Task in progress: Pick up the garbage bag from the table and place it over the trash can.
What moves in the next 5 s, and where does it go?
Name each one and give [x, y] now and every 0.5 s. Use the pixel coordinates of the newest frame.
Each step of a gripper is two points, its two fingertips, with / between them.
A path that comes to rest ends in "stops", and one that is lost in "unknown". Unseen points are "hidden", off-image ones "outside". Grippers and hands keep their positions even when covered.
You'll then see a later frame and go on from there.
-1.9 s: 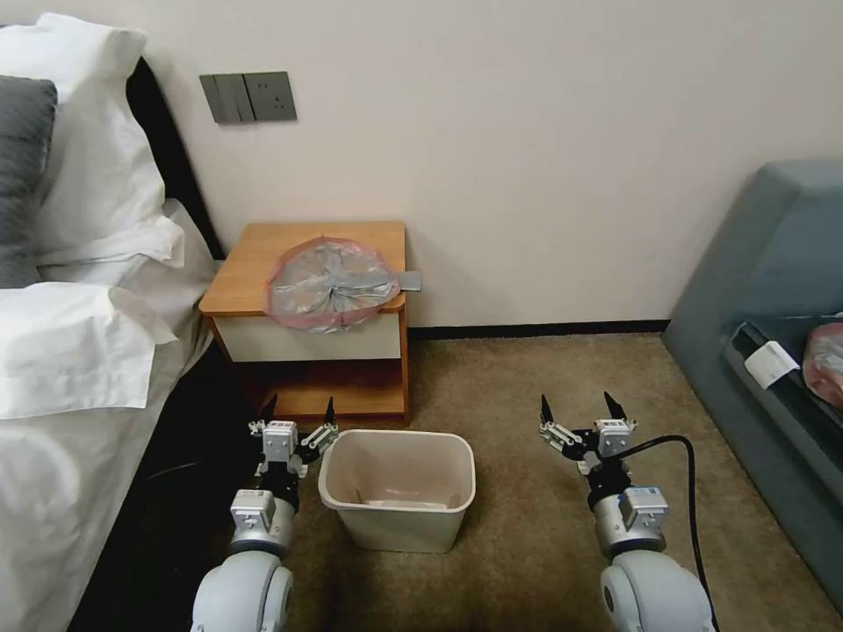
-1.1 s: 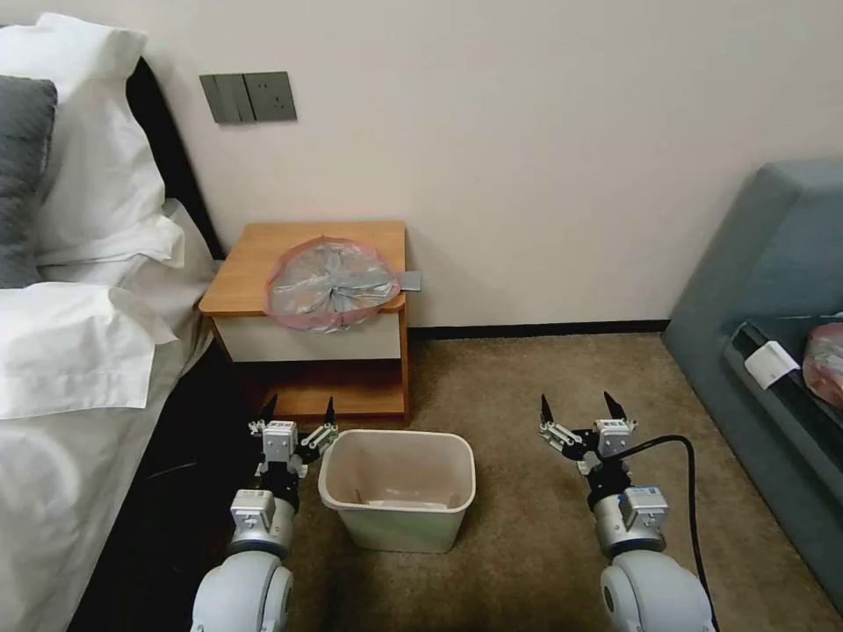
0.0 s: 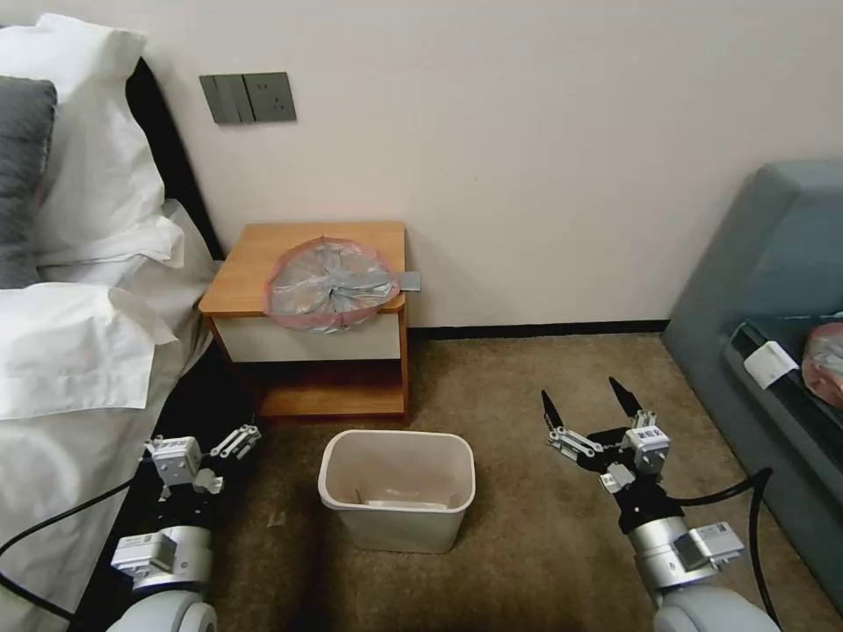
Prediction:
gray garbage bag with pink rim: [335, 284] [335, 284] [335, 284] [335, 284] [335, 284] [335, 284] [335, 284] [338, 287] [332, 311] [327, 373] [330, 459]
robot's left gripper: [181, 401]/[251, 393] [237, 399]/[302, 400] [224, 405]/[291, 403] [243, 416]/[306, 411] [246, 414]/[309, 408] [247, 415]/[310, 409] [249, 414]/[311, 408] [249, 413]/[311, 407] [224, 402]/[288, 391] [206, 380]/[275, 368] [212, 382]/[280, 369]
robot's right gripper: [608, 379]/[543, 391] [545, 323]/[488, 354] [478, 282]/[439, 328] [444, 264]/[426, 311] [425, 258]/[414, 303] [412, 261]/[407, 289] [408, 274]/[407, 279] [413, 279]/[413, 279] [412, 306]/[412, 306] [410, 375]/[410, 375] [414, 448]/[414, 448]

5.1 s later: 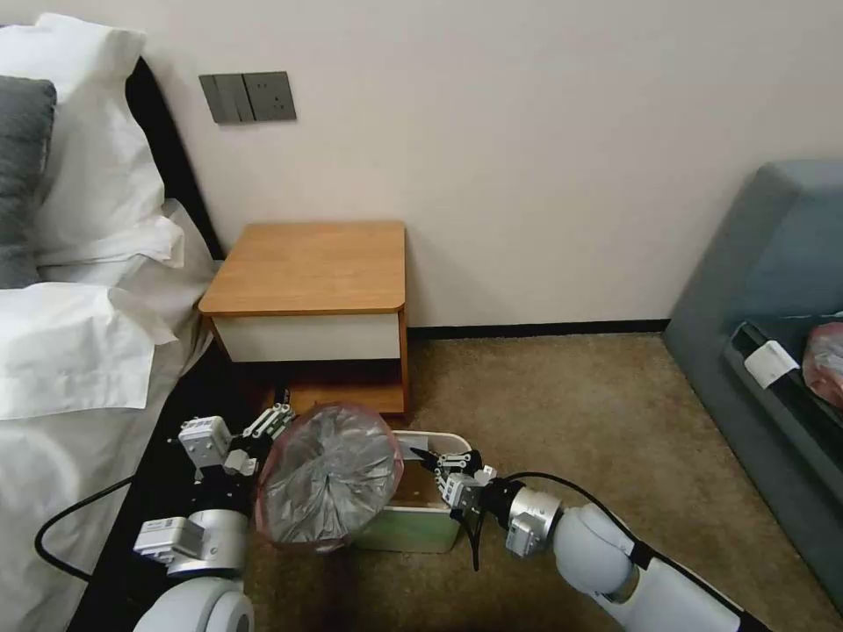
gray garbage bag with pink rim: [331, 477] [335, 475] [338, 474] [342, 473] [341, 474] [348, 476] [352, 477] [356, 477] [360, 477] [354, 456] [345, 431]
beige plastic trash can: [398, 488] [398, 488] [398, 488] [398, 488] [398, 488] [398, 488] [398, 488] [398, 488] [398, 488] [393, 458] [386, 420]
robot's left gripper: [214, 383]/[282, 370] [230, 387]/[296, 379] [245, 390]/[309, 386] [287, 446]/[339, 439] [319, 456]/[365, 443] [287, 470]/[337, 455] [307, 464]/[353, 449] [303, 461]/[346, 448] [325, 462]/[347, 458] [328, 460]/[331, 459] [318, 405]/[322, 404]
robot's right gripper: [414, 451]/[413, 451] [432, 452]/[428, 465] [485, 428]/[471, 476] [500, 394]/[471, 453] [494, 400]/[465, 458] [490, 401]/[461, 459] [490, 403]/[461, 461] [490, 407]/[460, 464] [492, 407]/[462, 465] [489, 406]/[459, 464] [463, 381]/[412, 411]

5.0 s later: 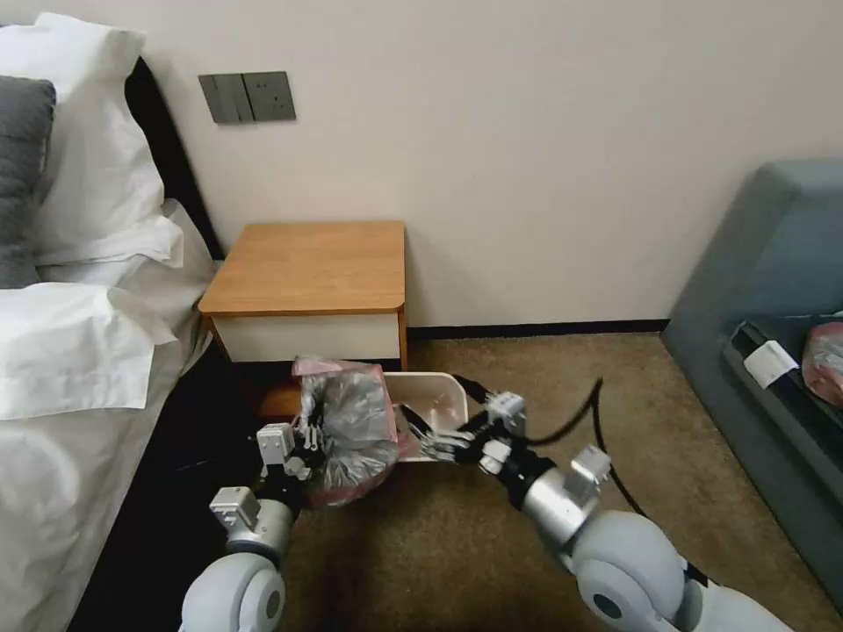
gray garbage bag with pink rim: [345, 431] [340, 428] [340, 424] [339, 423] [339, 424] [352, 421] [362, 413] [366, 411] [371, 409] [372, 403] [367, 391]
beige plastic trash can: [386, 420] [374, 421] [374, 416] [373, 415] [374, 416] [374, 419] [373, 416] [375, 414] [376, 411] [374, 405] [367, 394]
robot's left gripper: [318, 405]/[322, 404] [307, 395]/[311, 395] [308, 390]/[312, 390] [306, 389]/[310, 389] [308, 391]/[313, 391] [307, 394]/[311, 394] [304, 391]/[308, 391] [304, 389]/[308, 388] [300, 383]/[305, 383] [296, 378]/[300, 377] [292, 384]/[295, 383]
robot's right gripper: [463, 381]/[412, 411] [402, 398]/[348, 413] [398, 399]/[358, 410] [377, 403]/[365, 407] [369, 405]/[369, 405] [391, 360]/[390, 360] [424, 349]/[424, 349] [459, 347]/[458, 347] [476, 358]/[465, 363] [498, 363]/[463, 382] [521, 363]/[474, 387]

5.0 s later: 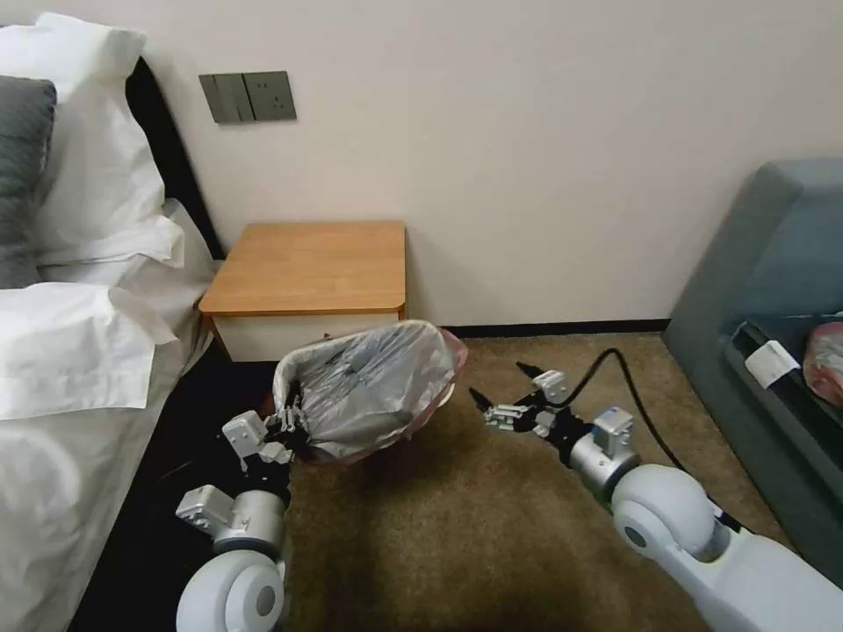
gray garbage bag with pink rim: [367, 391] [367, 402] [367, 402] [366, 402] [365, 402] [365, 400] [362, 400] [364, 394] [376, 388] [388, 378] [386, 383]
beige plastic trash can: [367, 394] [365, 403] [364, 403] [362, 402] [361, 402] [361, 402] [360, 400] [361, 394] [376, 388] [388, 378] [386, 384]
robot's left gripper: [292, 384]/[295, 383] [290, 385]/[294, 384] [288, 383]/[292, 382] [287, 384]/[290, 383] [287, 386]/[290, 384] [287, 385]/[291, 384] [285, 386]/[289, 384] [286, 385]/[289, 383] [310, 393]/[313, 391] [321, 382]/[323, 380] [309, 389]/[311, 387]
robot's right gripper: [521, 363]/[474, 387] [471, 399]/[428, 391] [464, 406]/[430, 403] [453, 403]/[448, 403] [452, 400]/[451, 400] [457, 399]/[439, 400] [448, 400]/[445, 400] [457, 403]/[457, 403] [469, 395]/[469, 395] [484, 390]/[483, 390] [491, 394]/[482, 396]

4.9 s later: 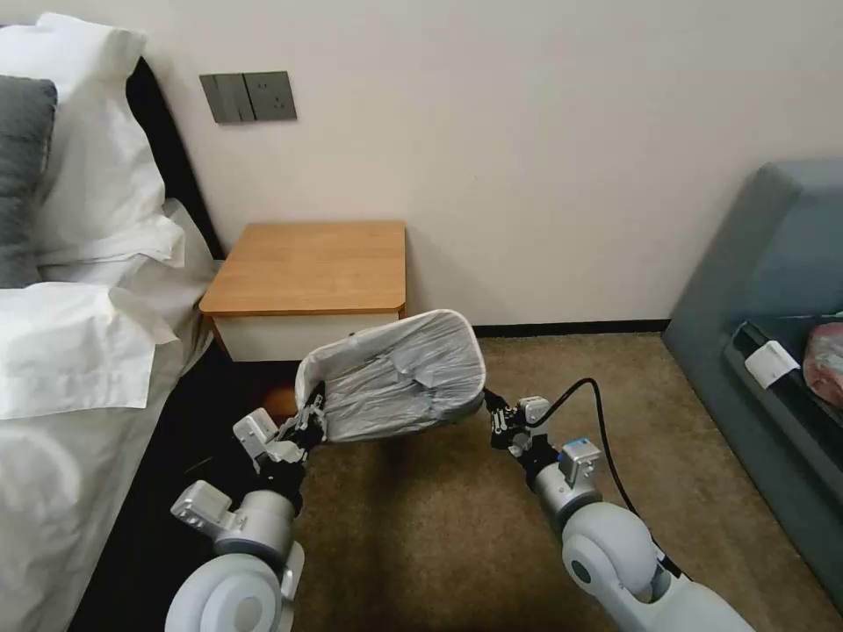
gray garbage bag with pink rim: [389, 378] [376, 405] [373, 421] [377, 420] [376, 420] [381, 421] [383, 423] [396, 436] [411, 476] [414, 489] [411, 491]
beige plastic trash can: [389, 378] [376, 406] [373, 423] [377, 421] [376, 421] [381, 423] [383, 426] [396, 437] [411, 479] [414, 493] [410, 494]
robot's left gripper: [318, 385]/[321, 383] [296, 403]/[299, 401] [306, 399]/[310, 399] [309, 395]/[313, 395] [306, 393]/[310, 393] [316, 394]/[321, 394] [318, 399]/[322, 399] [325, 415]/[329, 414] [346, 460]/[350, 459] [347, 468]/[356, 465] [328, 468]/[364, 456]
robot's right gripper: [487, 393]/[486, 393] [522, 391]/[488, 403] [467, 339]/[452, 357] [393, 398]/[393, 399] [372, 407]/[372, 408] [366, 416]/[366, 416] [349, 414]/[349, 414] [405, 374]/[404, 376] [504, 330]/[471, 343] [511, 335]/[457, 356] [505, 353]/[450, 374]

